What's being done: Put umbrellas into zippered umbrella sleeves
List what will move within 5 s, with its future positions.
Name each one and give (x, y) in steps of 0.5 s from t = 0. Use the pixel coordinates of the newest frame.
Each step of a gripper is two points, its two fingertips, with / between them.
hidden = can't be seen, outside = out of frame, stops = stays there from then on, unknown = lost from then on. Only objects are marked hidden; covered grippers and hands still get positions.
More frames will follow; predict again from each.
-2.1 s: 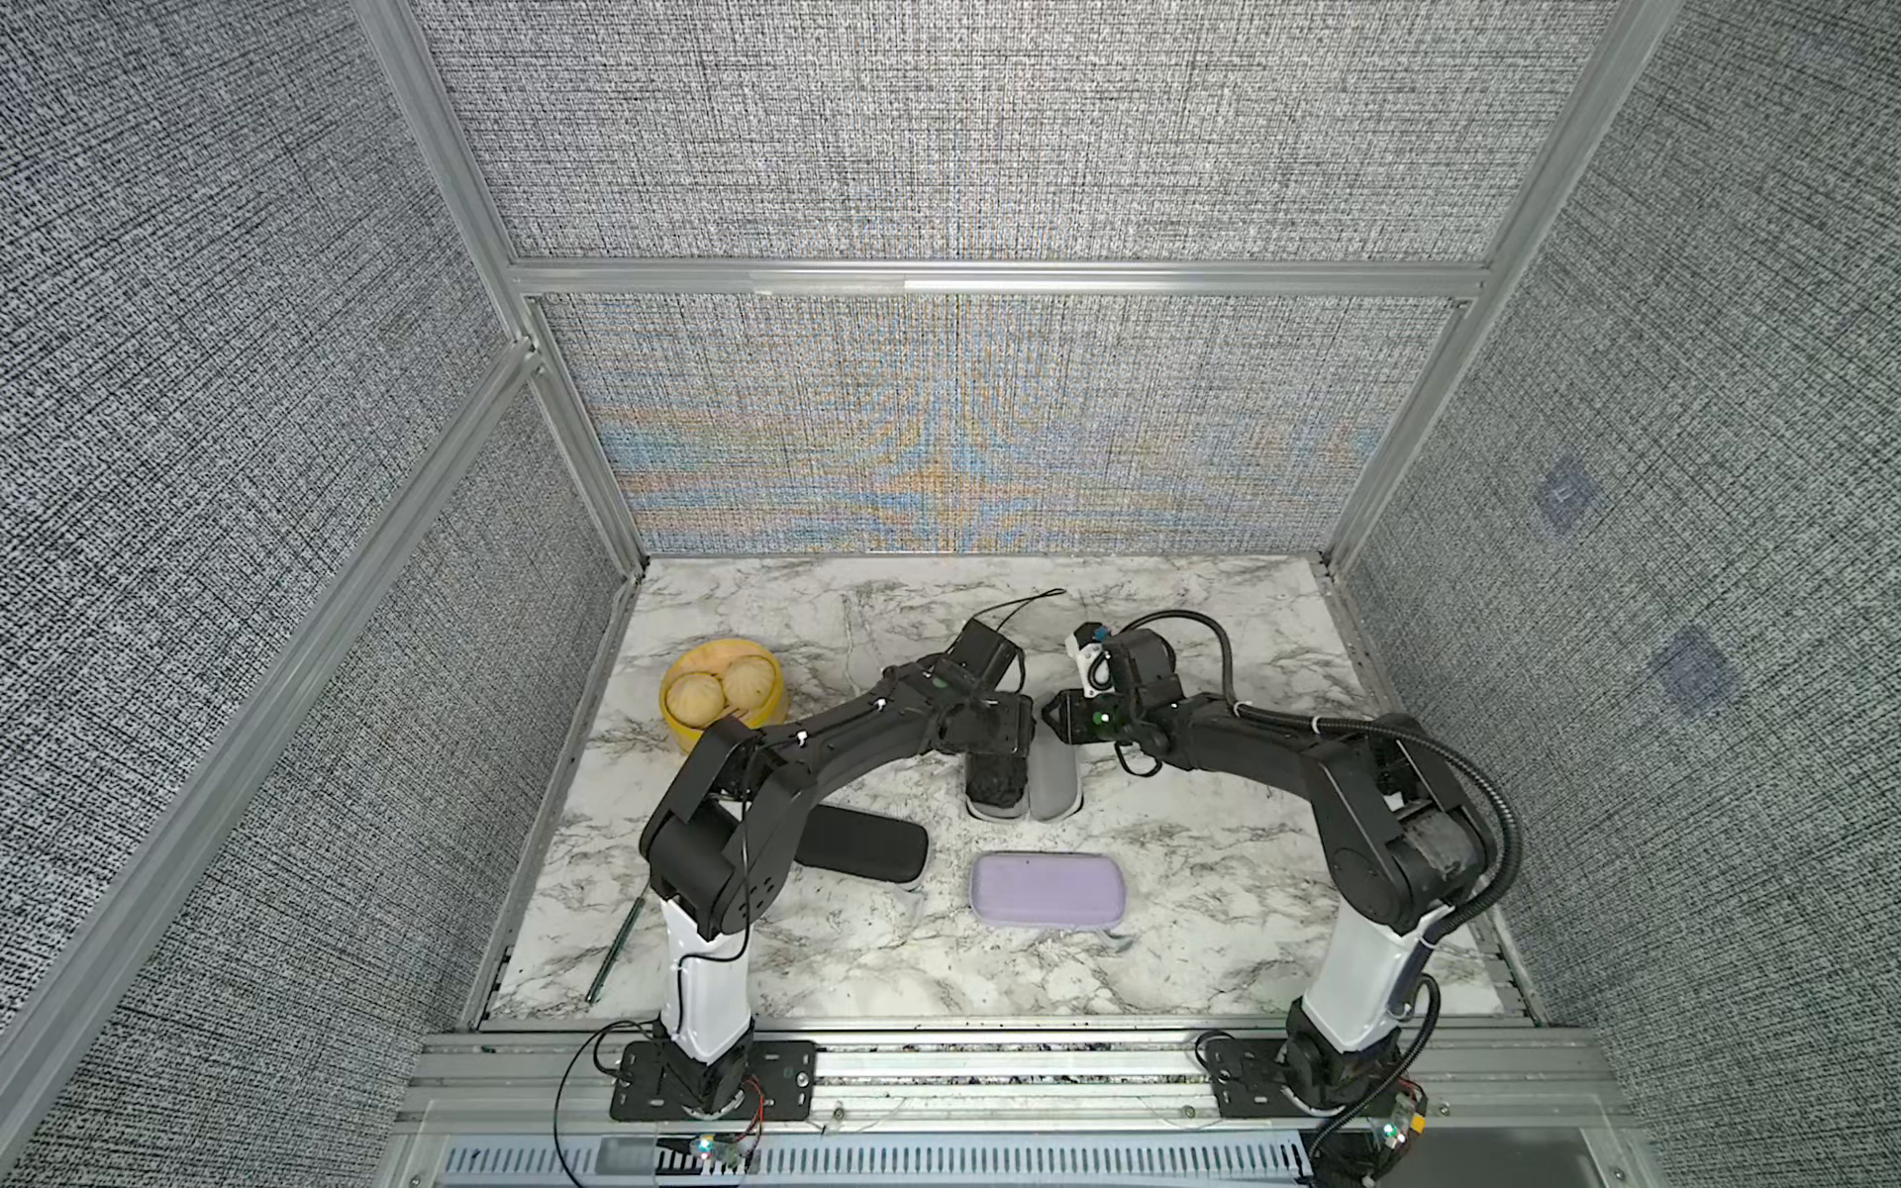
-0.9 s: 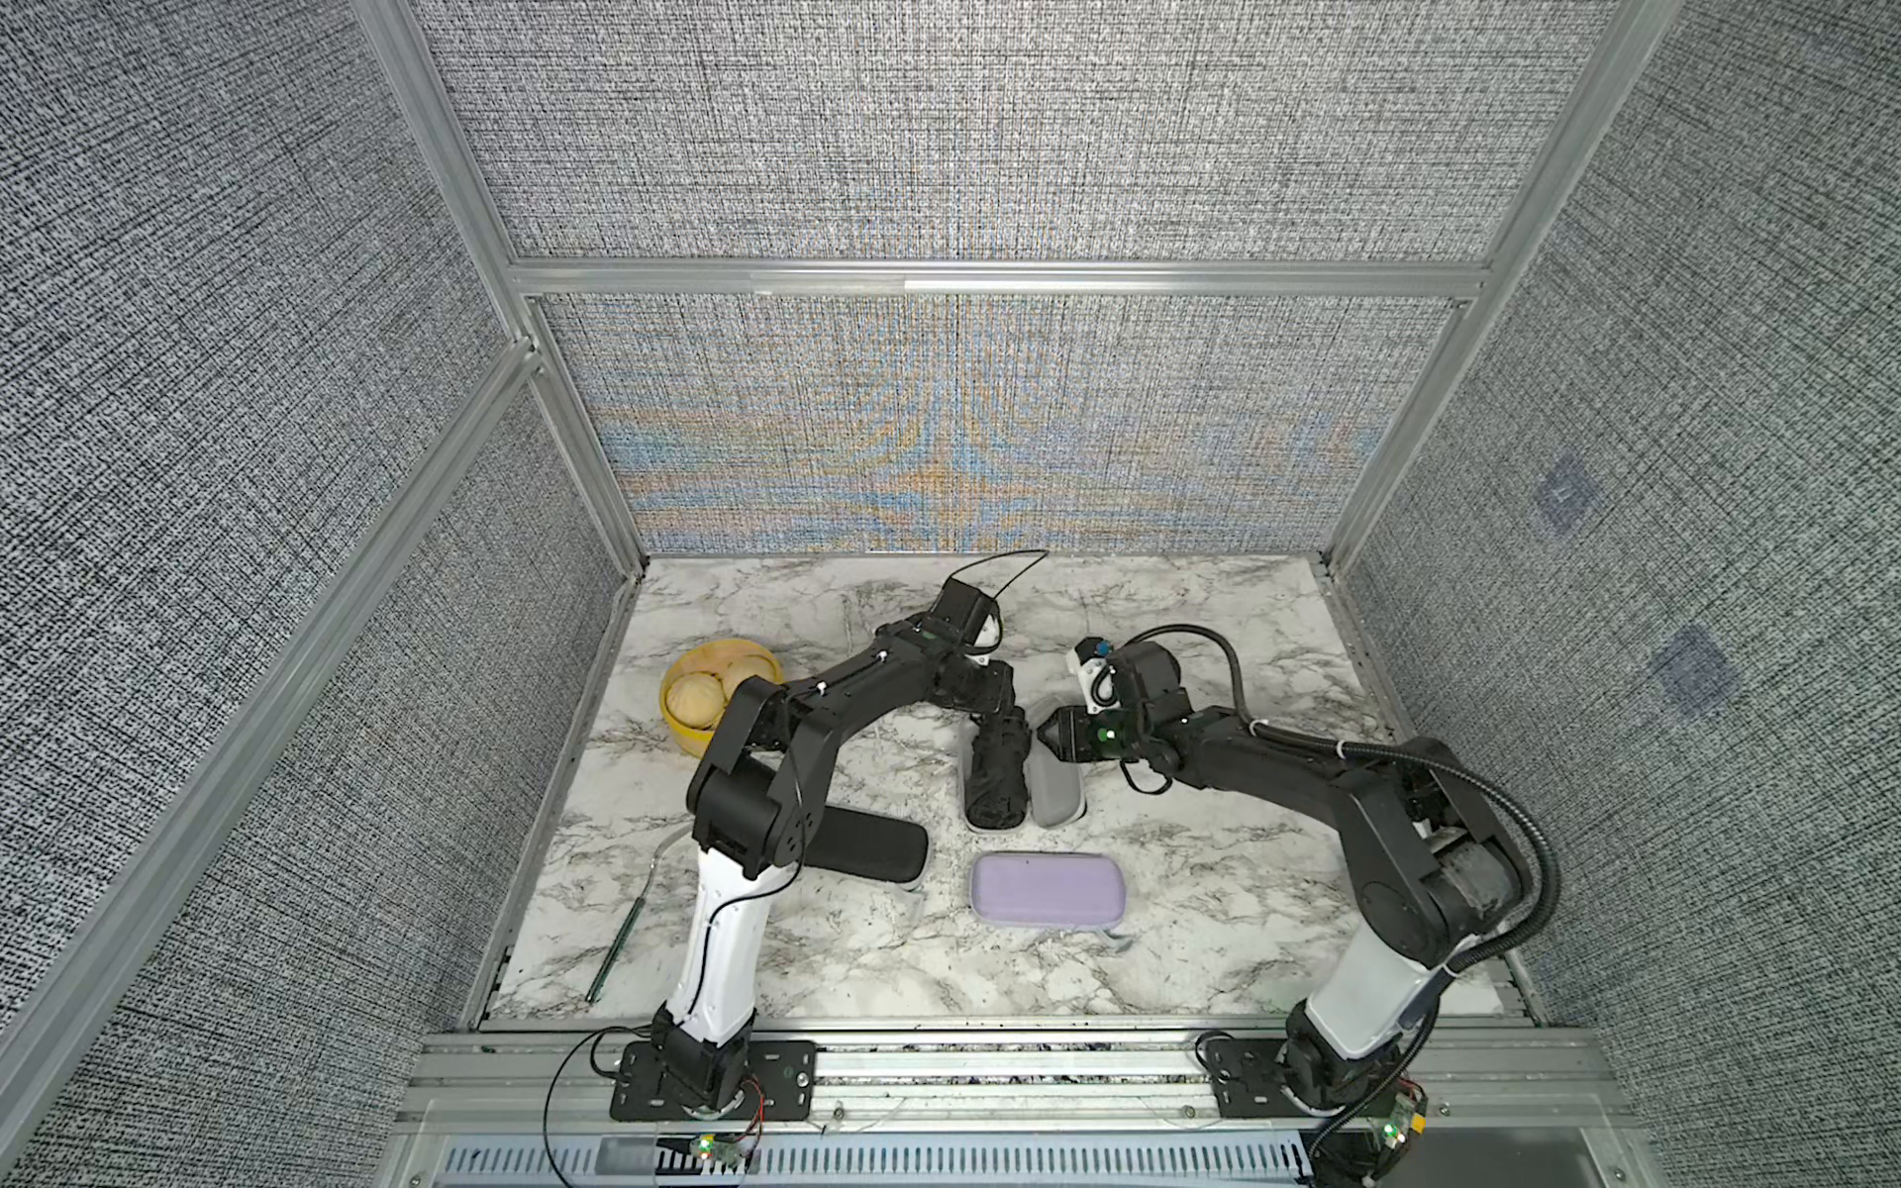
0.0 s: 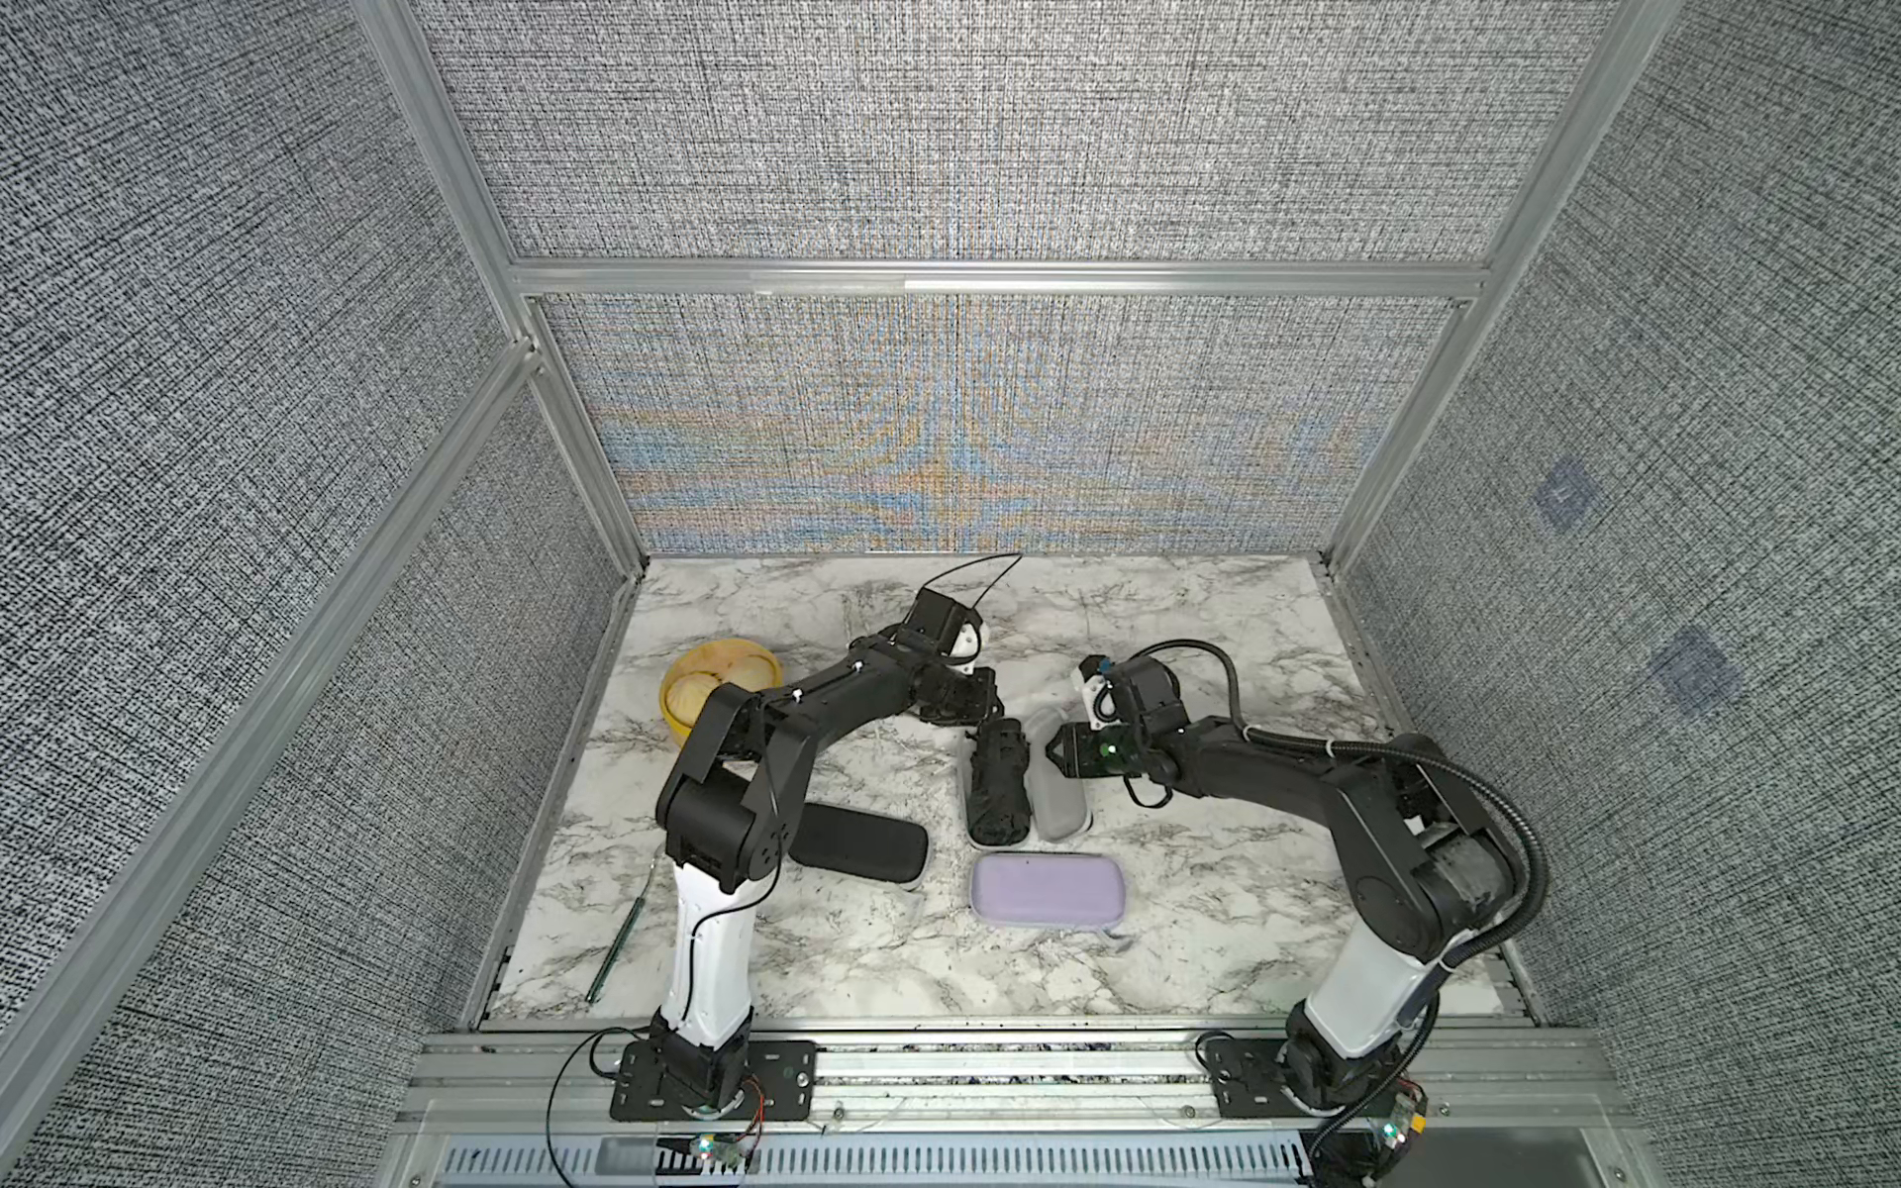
robot's left gripper: (991, 709)/(1002, 709) (975, 730)/(987, 729) (968, 741)/(979, 740) (953, 765)/(968, 763) (965, 777)/(979, 774) (971, 767)/(985, 764) (977, 742)/(990, 738) (950, 739)/(980, 731) (966, 787)/(996, 782) (974, 811)/(1017, 806) (976, 820)/(1014, 813)
robot's right gripper: (1047, 751)/(1075, 750) (1055, 743)/(1083, 742) (1074, 734)/(1103, 734) (1084, 739)/(1110, 738) (1064, 762)/(1091, 760) (1024, 748)/(1050, 747) stops

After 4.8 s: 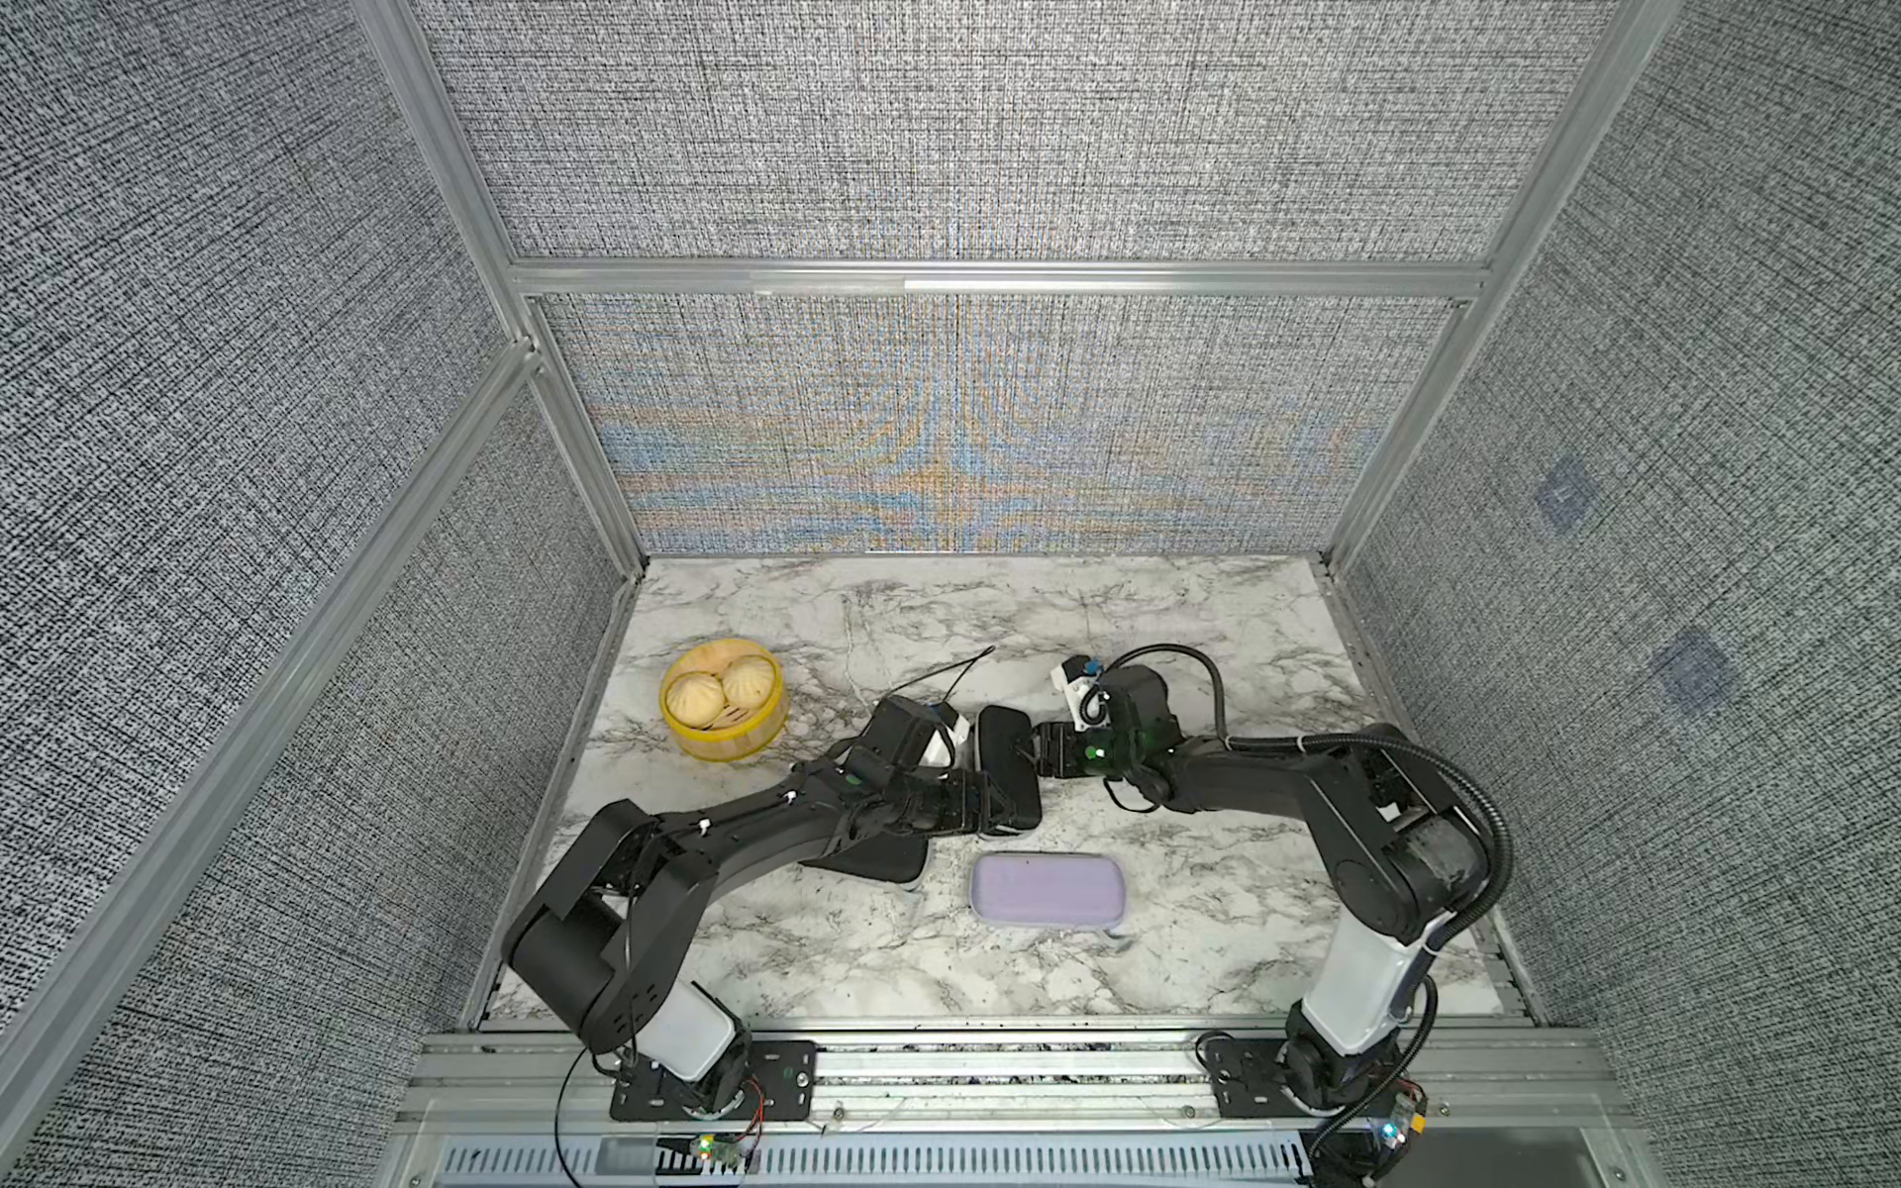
black zippered sleeve with grey lining: (1007, 769) (1008, 769) (1008, 766) (1001, 751) (1000, 750) (998, 749) (998, 748) (989, 751) (986, 750) stops
robot's left gripper: (972, 815)/(1013, 809) (986, 814)/(1015, 809) (990, 809)/(1007, 805) (979, 772)/(1009, 767) (961, 716)/(985, 710) (951, 696)/(961, 693) (965, 702)/(971, 699) (965, 717)/(972, 714) (961, 715)/(970, 713) (957, 705)/(969, 702) (937, 735)/(964, 727)

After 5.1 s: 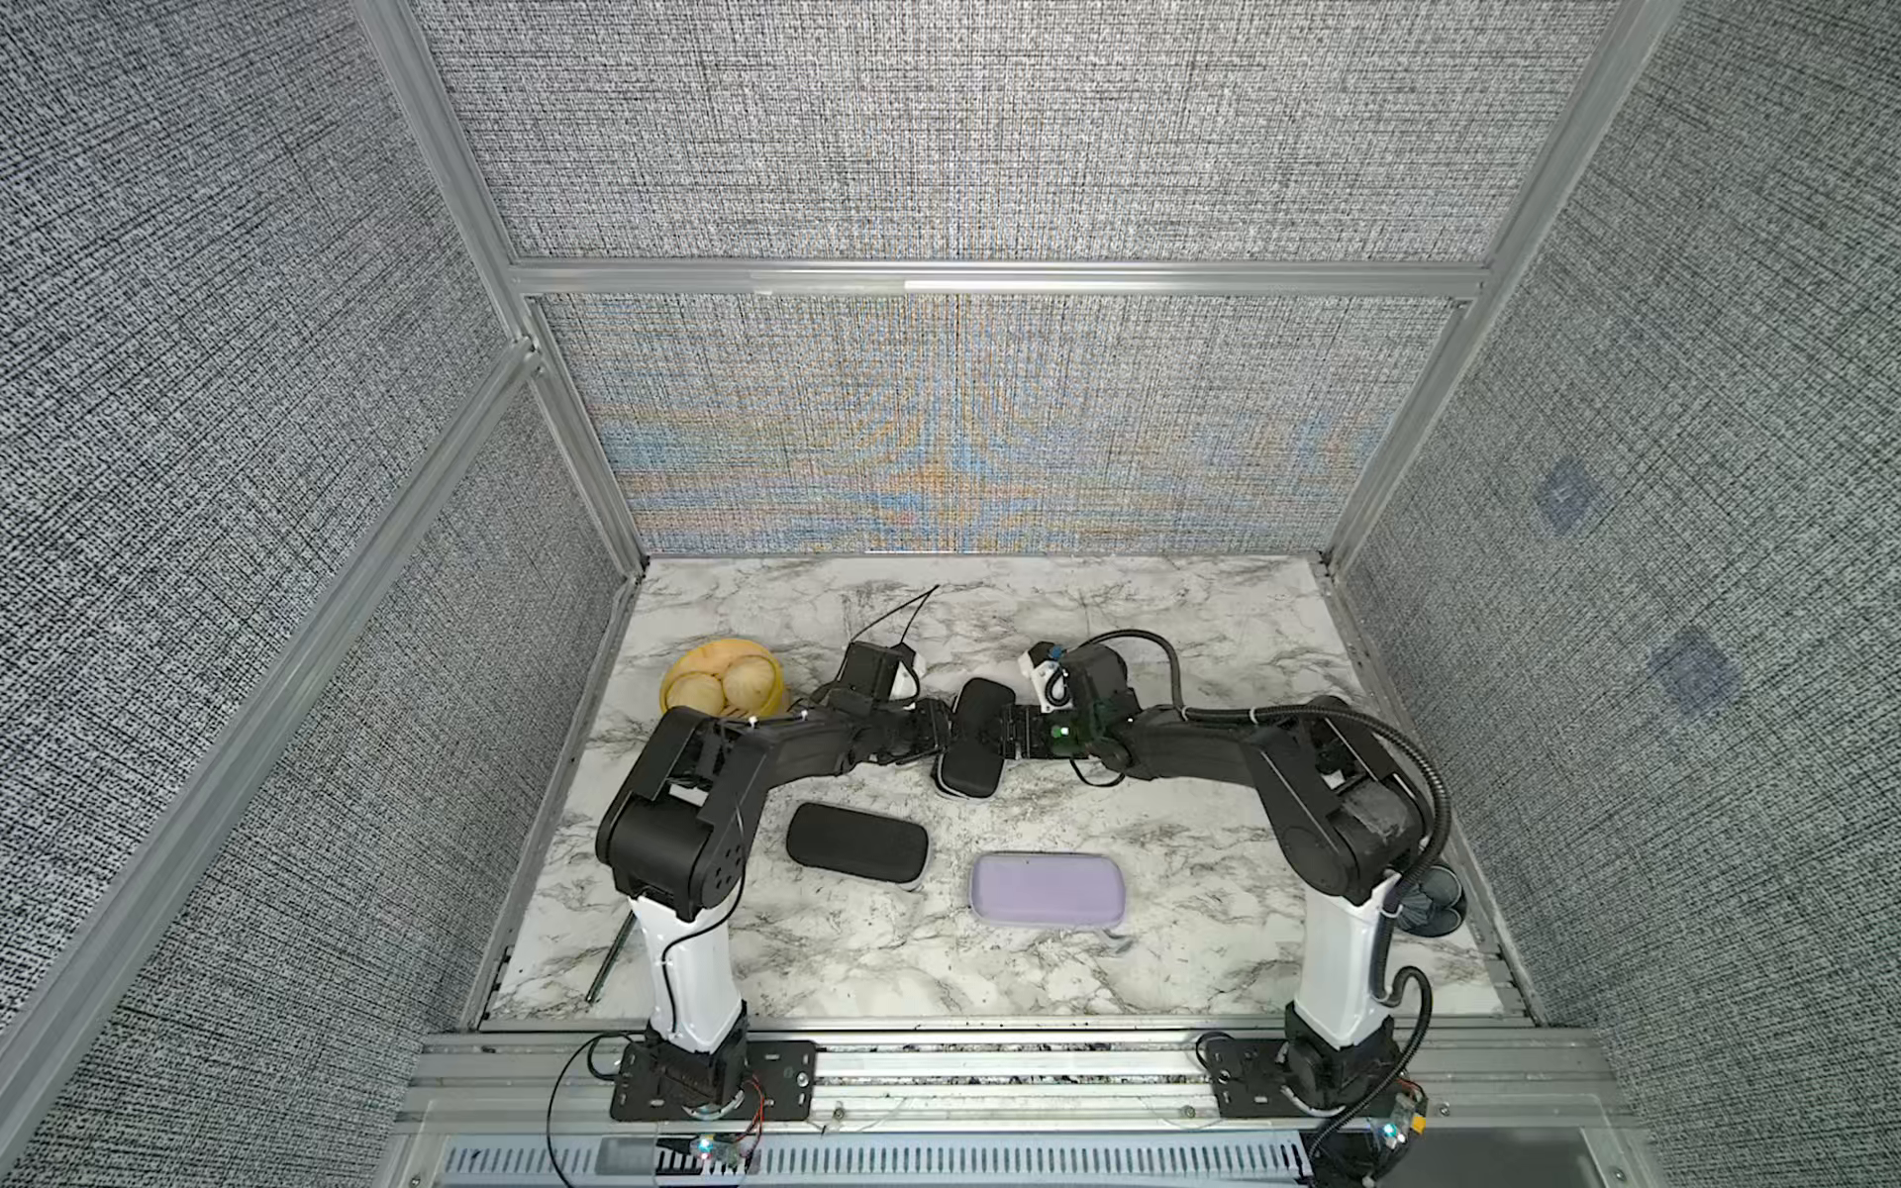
black zippered sleeve with grey lining: (977, 737) (974, 734) (979, 730) (989, 725) (1005, 737) (1010, 726) (1014, 718) (1013, 713) (1010, 708) (1007, 714) (1002, 725)
robot's left gripper: (941, 738)/(967, 731) (948, 741)/(962, 736) (955, 743)/(964, 739) (966, 739)/(974, 736) (974, 755)/(996, 744) (989, 741)/(1007, 731) (1010, 719)/(1017, 716) (1014, 719)/(1021, 716) (1001, 701)/(1007, 698) (1004, 713)/(1008, 712) (992, 725)/(1000, 724)
robot's right gripper: (981, 737)/(1021, 737) (971, 730)/(1015, 732) (962, 720)/(1002, 724) (980, 710)/(993, 714) (996, 721)/(1006, 725) (1001, 703)/(1010, 707) (1003, 690)/(1011, 693) (999, 697)/(1018, 704) (1053, 692)/(1084, 687) (1047, 733)/(1070, 698) (1036, 750)/(1049, 723)

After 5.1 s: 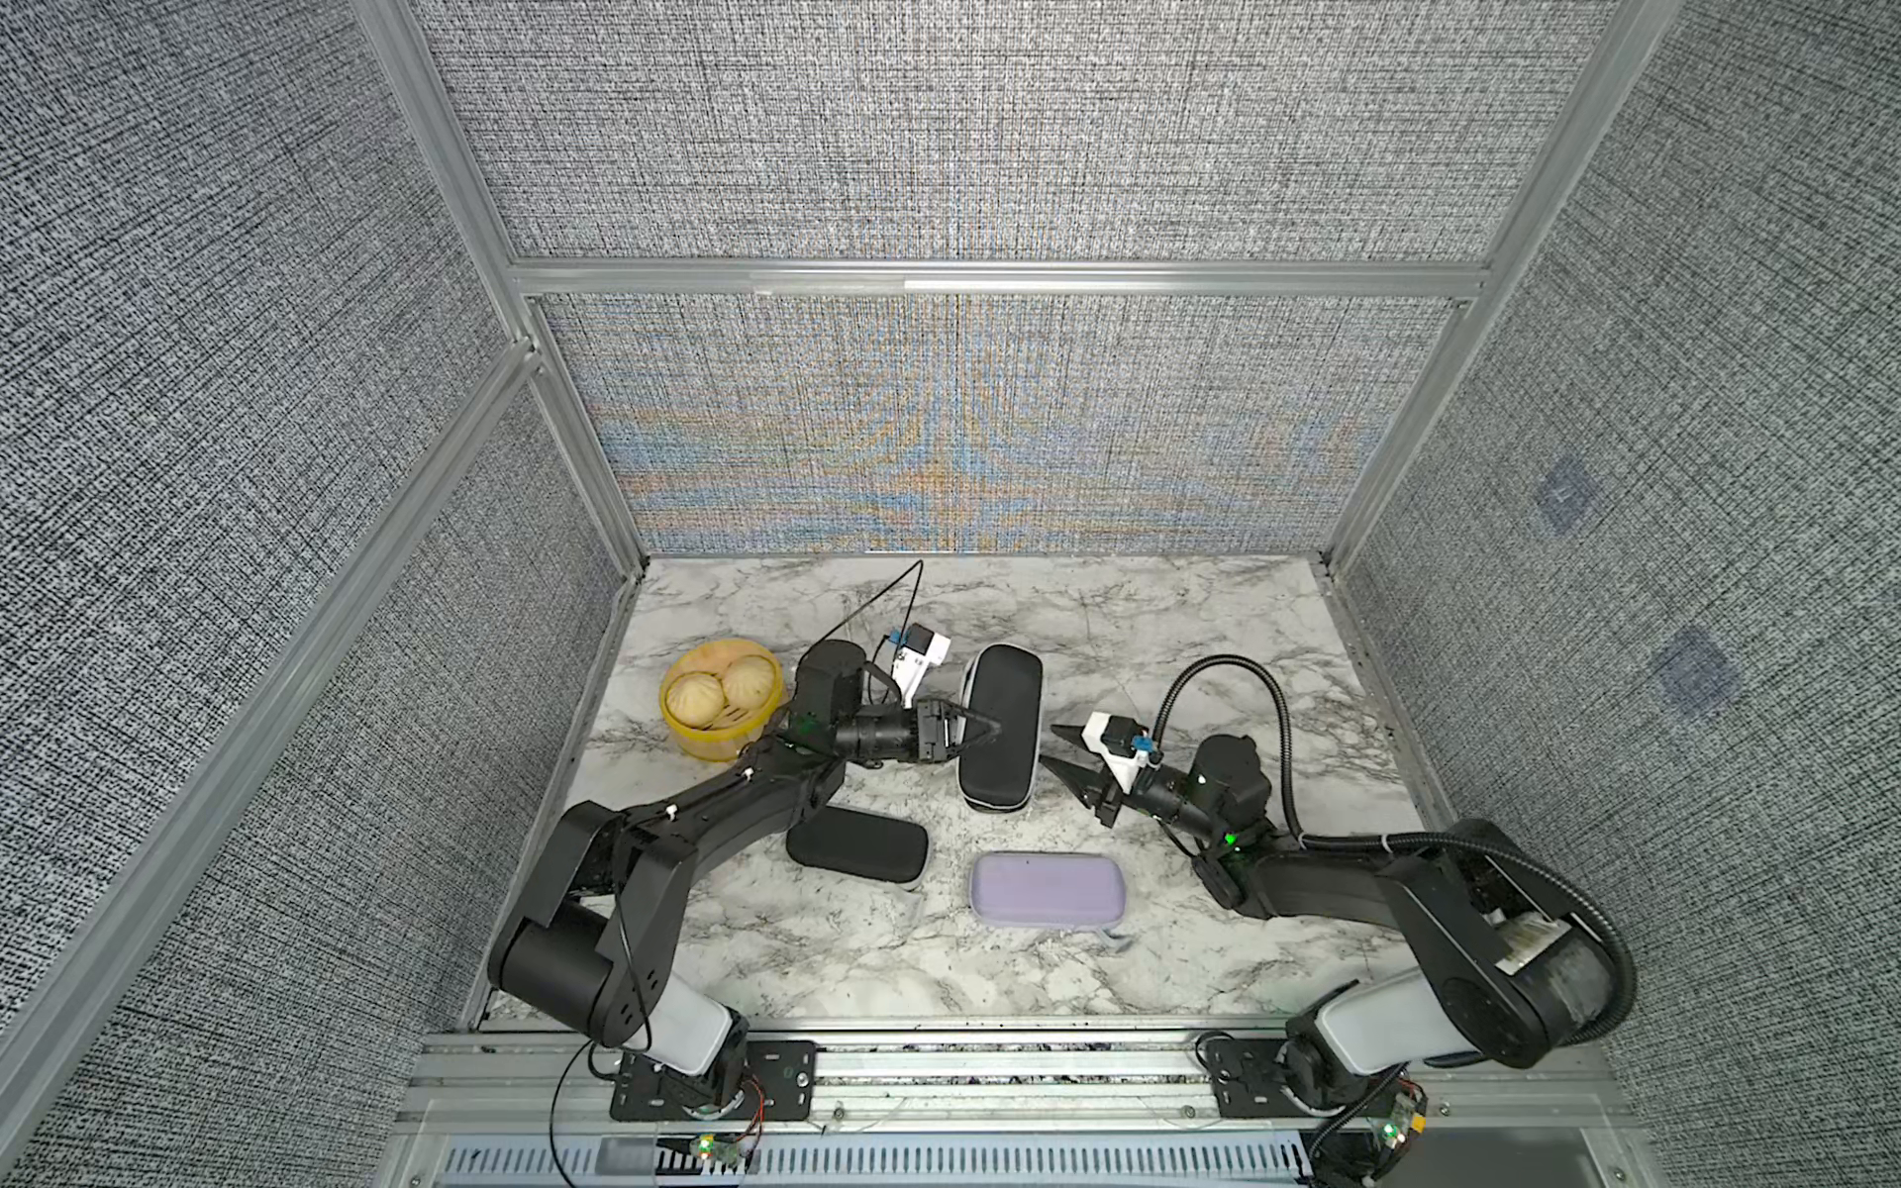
robot's left gripper: (991, 726)/(999, 726) (989, 729)/(999, 728) (991, 738)/(1000, 738) (992, 737)/(1002, 736) (995, 718)/(1005, 716) (988, 711)/(1000, 709) (981, 709)/(995, 707) (979, 707)/(995, 704) (971, 715)/(986, 710) (969, 734)/(985, 727) (954, 745)/(982, 731)
robot's right gripper: (1039, 753)/(1053, 726) (1031, 743)/(1041, 726) (1028, 741)/(1037, 724) (1033, 736)/(1034, 735) (1021, 781)/(1022, 780) (1002, 800)/(1002, 799) (994, 803)/(995, 802) (975, 792)/(976, 791) (966, 784)/(967, 783) (993, 789)/(994, 789) (1017, 784)/(1018, 784)

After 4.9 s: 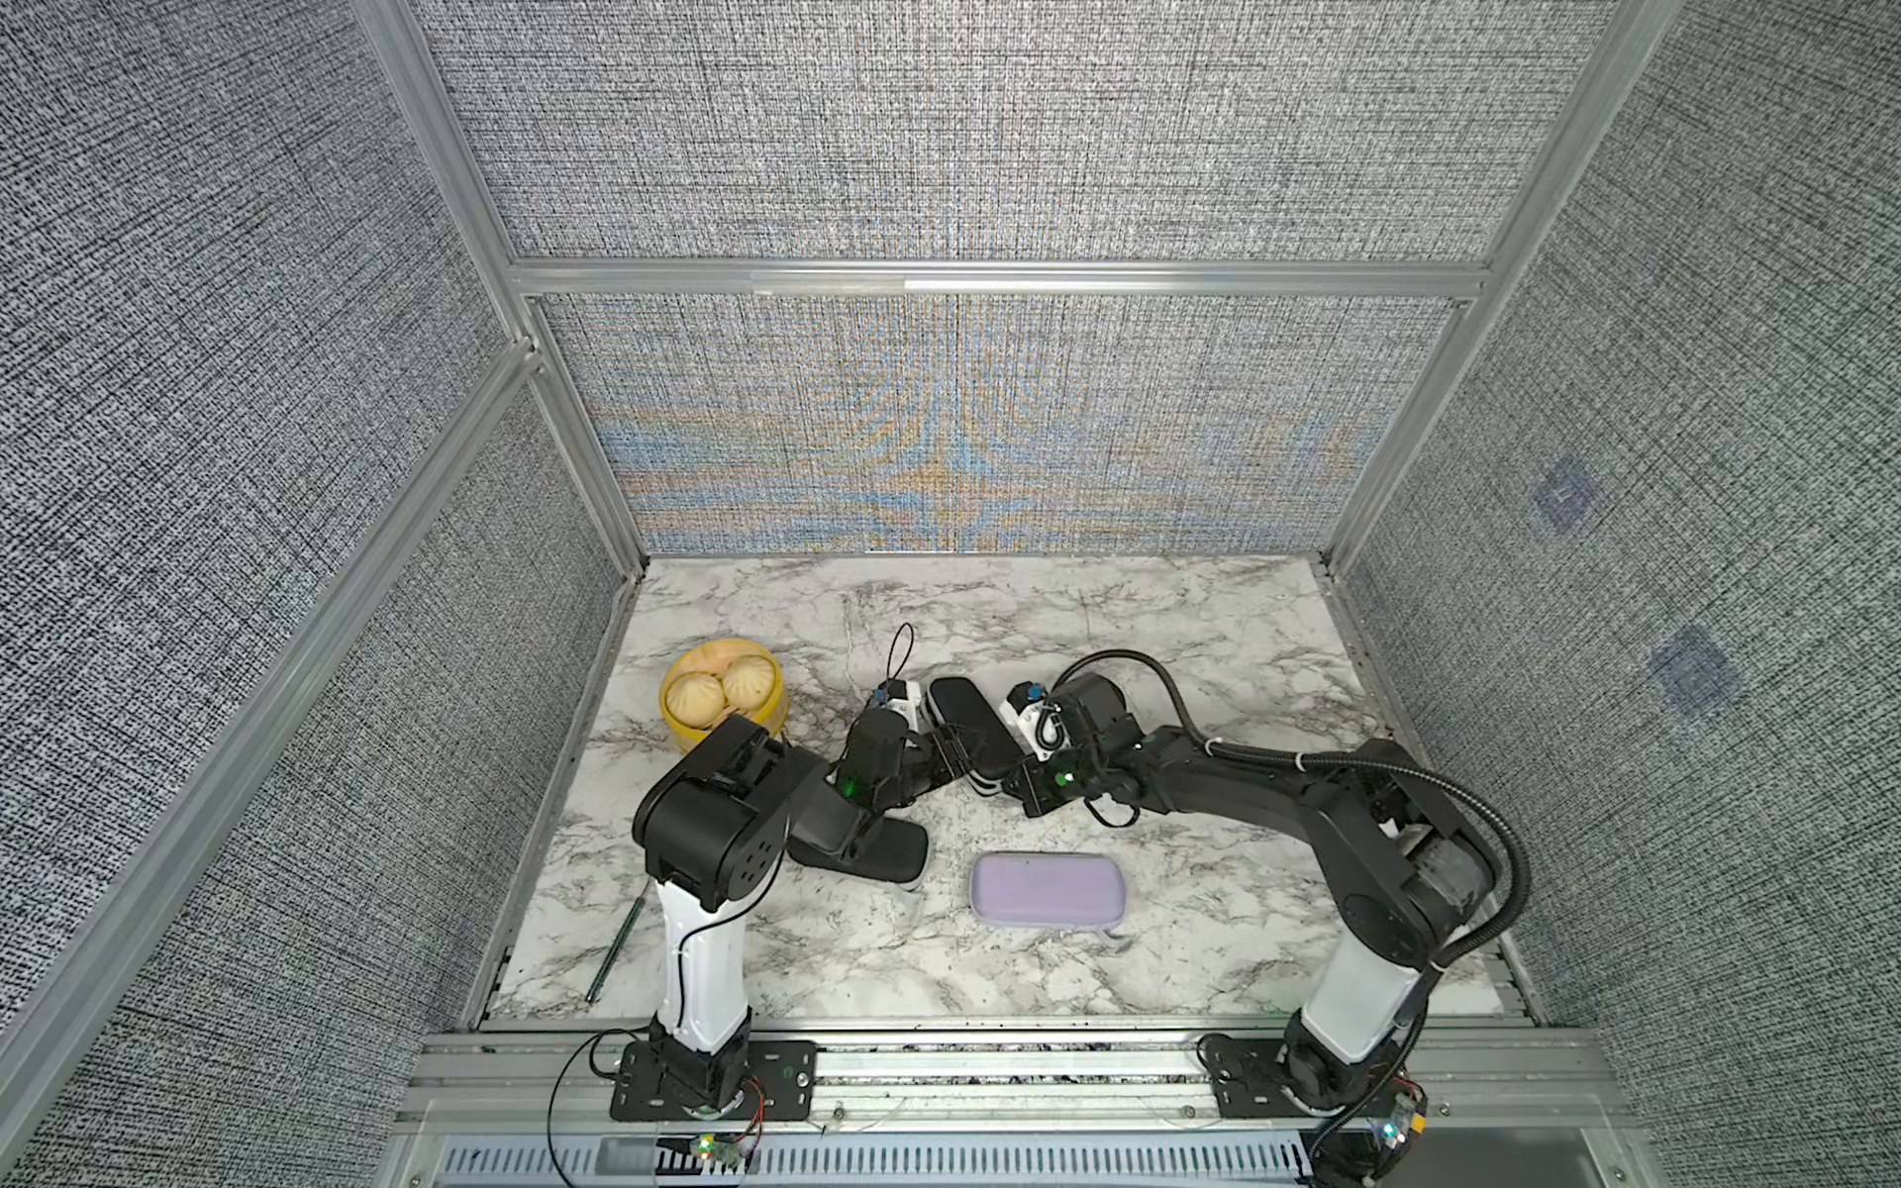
robot's left gripper: (957, 745)/(983, 733) (919, 740)/(969, 721) (915, 700)/(967, 692) (918, 740)/(961, 732) (931, 732)/(954, 726) (933, 724)/(957, 719) (932, 726)/(955, 721) (931, 729)/(953, 723) (920, 738)/(945, 731) (896, 698)/(951, 687) (989, 714)/(1025, 716)
robot's right gripper: (1007, 785)/(1008, 785) (1039, 772)/(1040, 772) (1047, 765)/(1048, 765) (1040, 775)/(1040, 775) (1033, 788)/(1034, 788) (1021, 799)/(1022, 799) (1010, 810)/(1011, 810) (1015, 810)/(1016, 810) (1045, 767)/(1046, 767) stops

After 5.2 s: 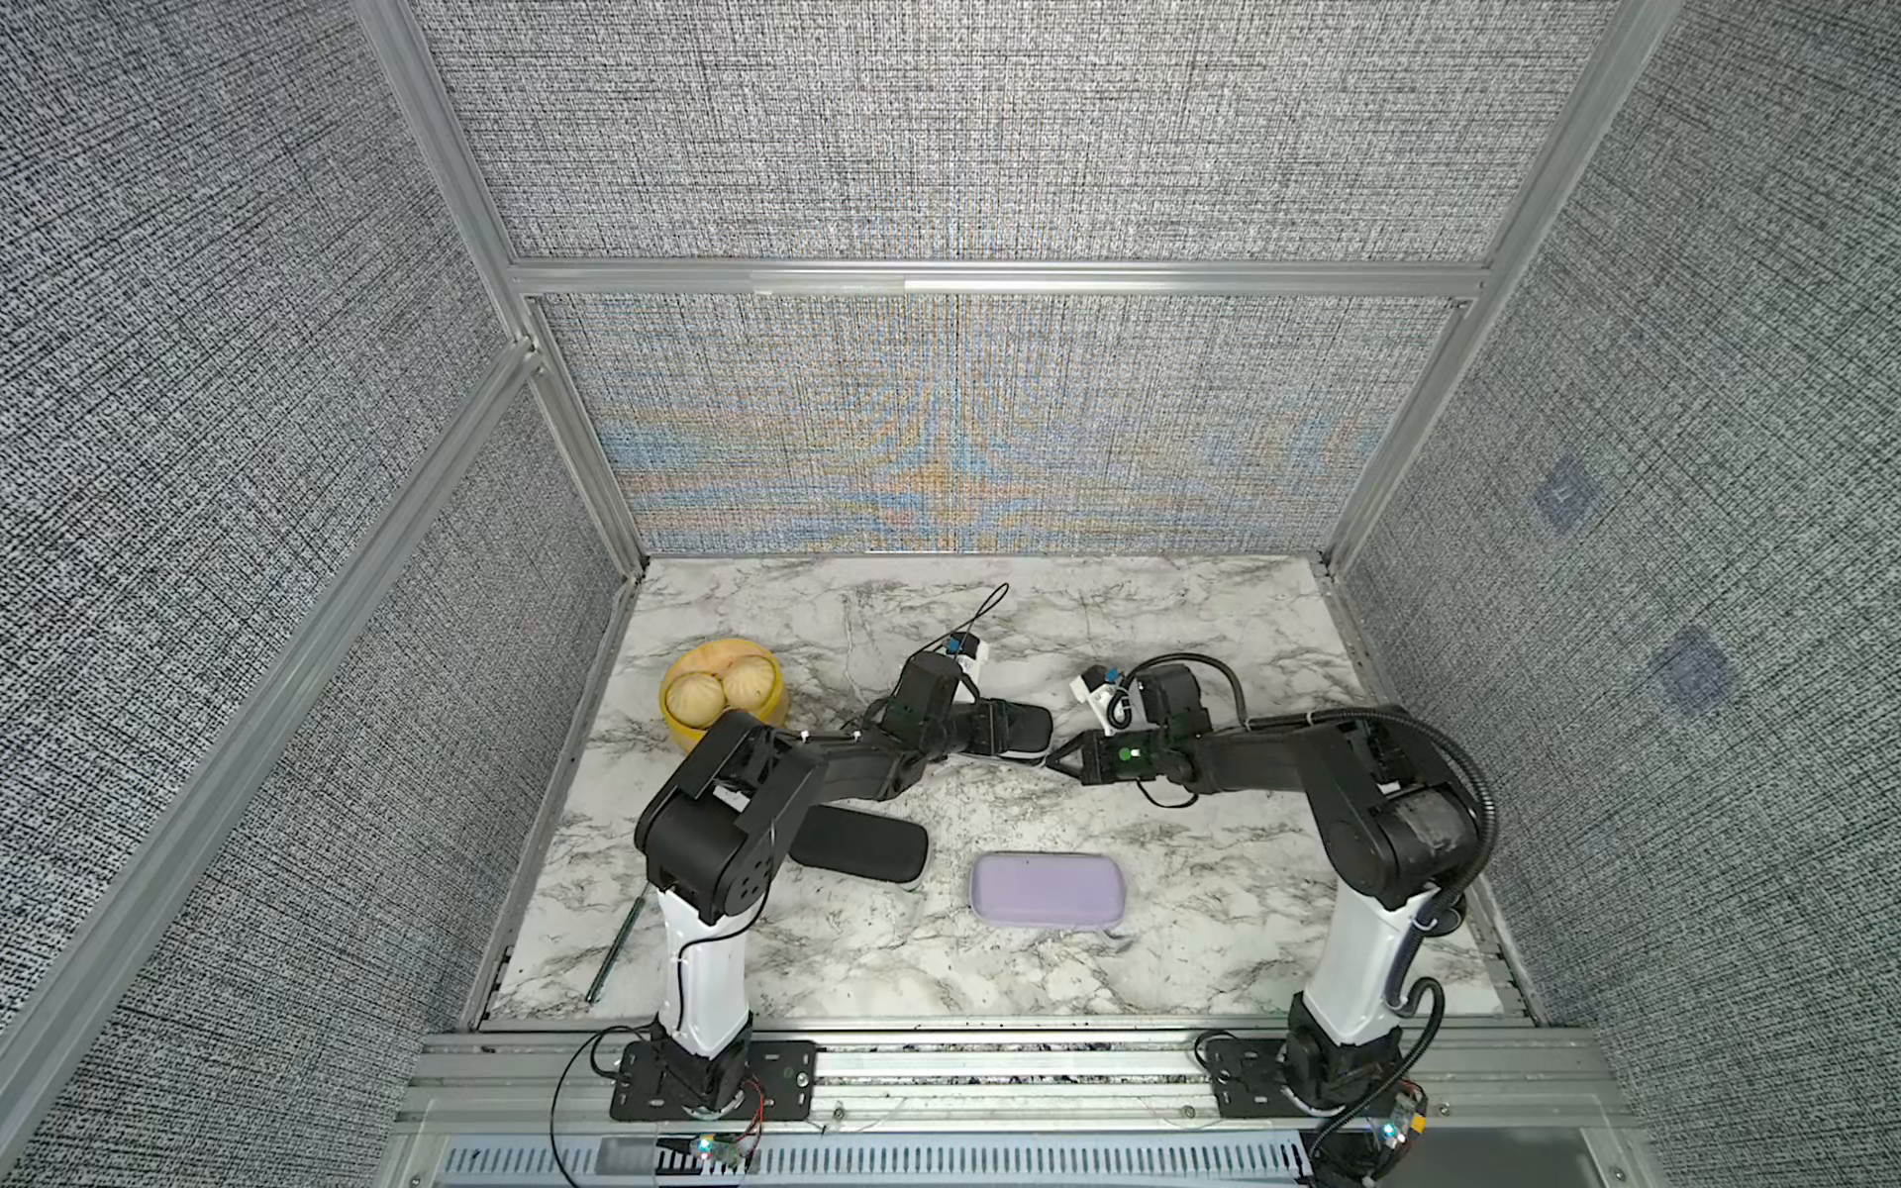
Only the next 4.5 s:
robot's left gripper: (993, 717)/(1024, 720) (995, 724)/(1019, 729) (995, 725)/(1018, 729) (1003, 723)/(1018, 725) (1007, 722)/(1017, 723) (1010, 723)/(1012, 723) (1016, 725)/(1018, 725) (969, 700)/(1005, 697) (955, 711)/(992, 708) (980, 710)/(990, 709)

